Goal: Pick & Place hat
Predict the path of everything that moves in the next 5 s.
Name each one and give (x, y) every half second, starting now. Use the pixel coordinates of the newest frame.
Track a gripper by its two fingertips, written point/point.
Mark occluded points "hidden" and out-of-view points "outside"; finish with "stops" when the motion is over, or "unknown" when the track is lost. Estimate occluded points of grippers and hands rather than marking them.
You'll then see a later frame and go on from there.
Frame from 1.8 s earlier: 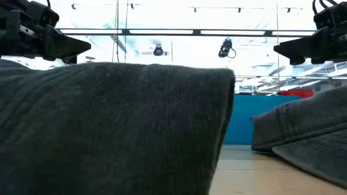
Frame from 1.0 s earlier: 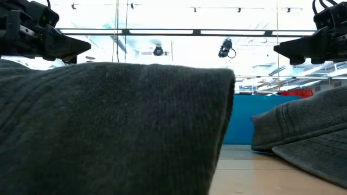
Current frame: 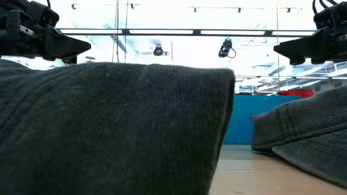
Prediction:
robot's right gripper: (280, 46)/(275, 48) (280, 46)/(275, 48) (280, 46)/(275, 48) (280, 46)/(275, 48) (280, 46)/(275, 48) (280, 46)/(275, 48) (280, 46)/(275, 48) (280, 46)/(275, 48) (280, 46)/(275, 48) (280, 43)/(275, 44) outside

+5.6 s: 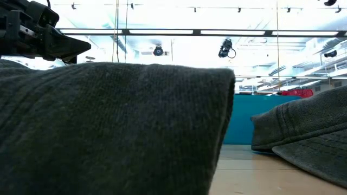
robot's right gripper: outside outside outside outside outside outside outside outside outside (249, 2)/(254, 6) (253, 58)/(260, 60)

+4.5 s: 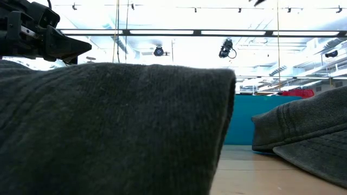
dark gray cap: hidden hidden hidden hidden hidden hidden hidden hidden hidden (239, 69) (231, 59)
robot's right gripper: (249, 2)/(254, 6) (253, 58)/(260, 60) (254, 96)/(260, 98) (256, 108)/(262, 110) (257, 115)/(263, 117) (254, 116)/(260, 118) (250, 113)/(256, 116) (254, 116)/(259, 117) (254, 111)/(254, 111) (241, 66)/(241, 66) (238, 46)/(238, 46)

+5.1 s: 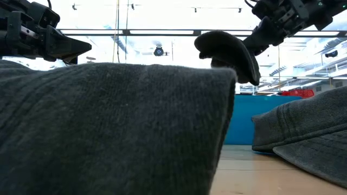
dark gray cap: (229, 57) (222, 75) (216, 99) hidden hidden hidden hidden hidden hidden hidden hidden
robot's right gripper: (238, 44)/(238, 44) (229, 60)/(229, 60) (226, 87)/(226, 87) (229, 97)/(228, 98) (232, 94)/(228, 96) (231, 62)/(230, 68) (251, 55)/(249, 63) (273, 25)/(270, 39) outside/(333, 5) outside outside

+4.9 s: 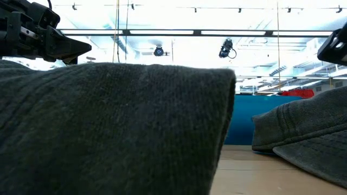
dark gray cap: (310, 134) (310, 134) (310, 134) (295, 105) (276, 67) (256, 30) (228, 62) (220, 83) hidden hidden hidden
robot's right gripper: outside outside outside outside outside (267, 13)/(267, 13) (238, 53)/(238, 54) (235, 74)/(235, 74) (230, 110)/(230, 110) (229, 114)/(226, 116) (229, 91)/(222, 99)

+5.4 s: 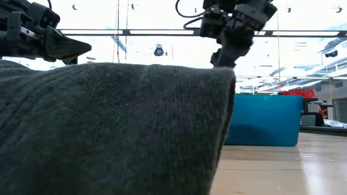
dark gray cap: (108, 129) (108, 129) (108, 129) (108, 129) (108, 129) (108, 129) (108, 129) (108, 129) (131, 120) (147, 86) (151, 18)
robot's right gripper: (215, 72)/(210, 81) (187, 44)/(189, 54) (190, 25)/(191, 39) outside/(192, 19) outside outside (108, 16)/(101, 25) (82, 75)/(77, 75) (79, 105)/(77, 104) (81, 20)/(81, 20) (180, 20)/(180, 20)

